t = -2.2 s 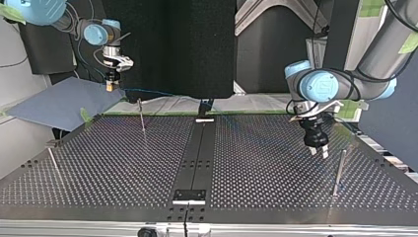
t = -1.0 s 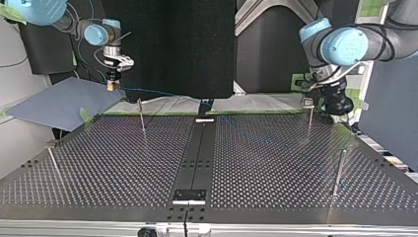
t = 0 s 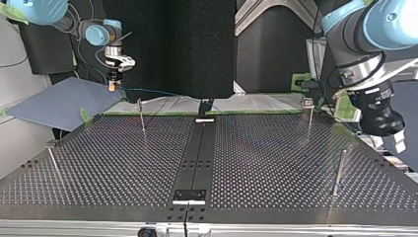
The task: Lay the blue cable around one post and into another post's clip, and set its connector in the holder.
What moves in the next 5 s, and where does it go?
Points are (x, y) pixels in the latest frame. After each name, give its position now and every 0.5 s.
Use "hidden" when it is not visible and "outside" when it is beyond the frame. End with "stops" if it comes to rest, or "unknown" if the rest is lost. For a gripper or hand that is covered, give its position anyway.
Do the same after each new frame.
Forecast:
robot's left gripper: (388, 146) (394, 158) (361, 153) (349, 136) (348, 130) (348, 129) (347, 128) (345, 127) (346, 127) (341, 126) (302, 117)

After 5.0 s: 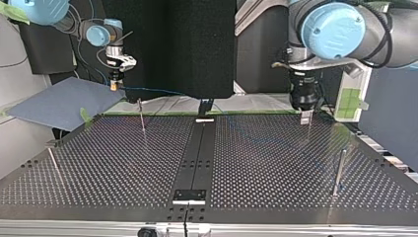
robot's left gripper: (302, 117) (267, 100) (232, 99) (200, 104) (180, 95) (176, 88) (181, 93) (175, 95) (179, 85) (186, 73) (193, 64)

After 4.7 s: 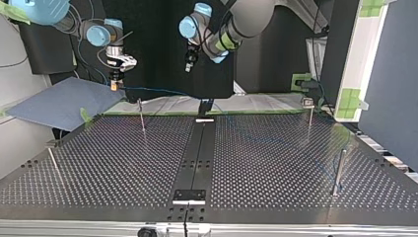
robot's left gripper: (189, 67) (192, 67) (190, 75) (186, 82) (185, 86) (190, 92) (192, 96) (192, 97) (189, 96) (188, 96) (186, 95)

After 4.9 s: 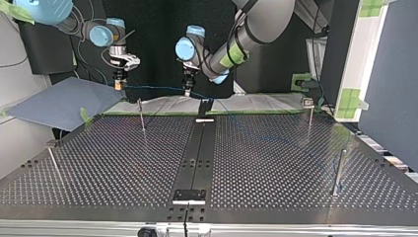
blue cable: (260, 137) (260, 137) (260, 137) (260, 137) (259, 137) (257, 135) (254, 133) (251, 132) stops
robot's left gripper: (187, 95) (185, 94) (185, 94) (185, 94) (183, 93) (174, 89) (169, 90) (163, 86) (154, 91) stops
robot's right gripper: (121, 86) (120, 86) (120, 86) (120, 85) (119, 85) (114, 85) (104, 83) (96, 85) (97, 89) (97, 92) (99, 92)

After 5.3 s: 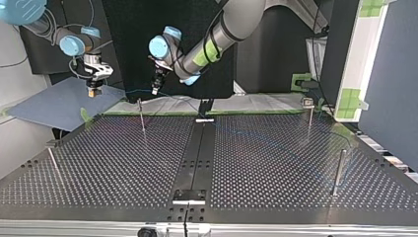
robot's left gripper: (154, 93) (156, 96) (162, 101) (160, 99) (161, 101) (161, 99) (159, 101) (159, 94) (152, 99) (155, 101) (157, 102)

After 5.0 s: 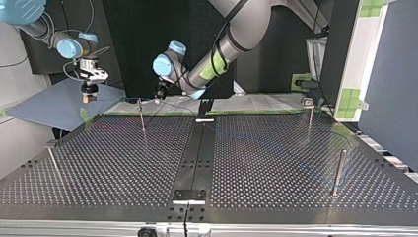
robot's left gripper: (157, 102) (160, 103) (162, 102) (162, 105) (163, 106) (164, 106) (160, 102) (154, 97) (162, 90) stops
robot's right gripper: (90, 99) (89, 101) (90, 103) (91, 103) (93, 104) (93, 104) (94, 104) stops

